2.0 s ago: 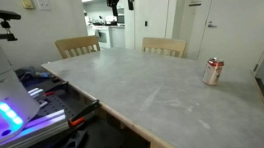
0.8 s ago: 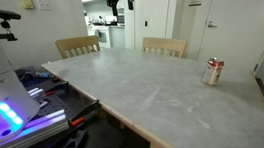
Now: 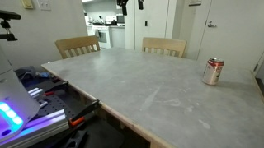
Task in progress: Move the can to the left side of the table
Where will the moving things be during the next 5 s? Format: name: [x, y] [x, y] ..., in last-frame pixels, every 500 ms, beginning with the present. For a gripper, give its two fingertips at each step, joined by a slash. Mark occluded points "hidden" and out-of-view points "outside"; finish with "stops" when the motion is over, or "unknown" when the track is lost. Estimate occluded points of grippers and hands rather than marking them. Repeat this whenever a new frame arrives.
gripper: [141, 9]/[126, 15] [154, 15]/[137, 19] [154, 14]/[138, 18] [170, 15]/[153, 19] [188, 29]/[171, 30] [203, 30]/[183, 31] [199, 32]/[182, 32] [217, 39]/[199, 36] [227, 56]/[209, 50] [234, 59]/[216, 53] [235, 62]/[216, 56]

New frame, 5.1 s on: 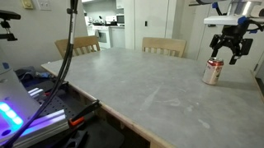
red and silver soda can: [213, 72] [213, 72] [212, 72] [208, 69] [202, 64] [195, 57] [188, 51] [176, 50] [154, 48] [133, 48] [121, 48]
gripper: [232, 64]/[214, 58] [227, 66]/[210, 60] [219, 65]/[208, 61] [215, 63]/[205, 59] [209, 56]/[197, 54] [201, 48]/[190, 47] [196, 43]/[184, 43] [185, 41]/[174, 42] [160, 40]/[151, 39] [138, 40]/[130, 39] [124, 39]/[116, 39]

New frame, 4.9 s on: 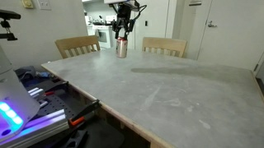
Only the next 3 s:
red and silver soda can: [121, 48] [120, 48] [114, 46] [101, 44] [95, 47] [93, 50] [94, 51]
gripper: [126, 40]/[117, 39] [124, 39]/[116, 39] [118, 38]/[110, 38] [105, 37]/[97, 37] [99, 42]/[91, 41] [96, 44]/[89, 44] [97, 45]/[89, 45]

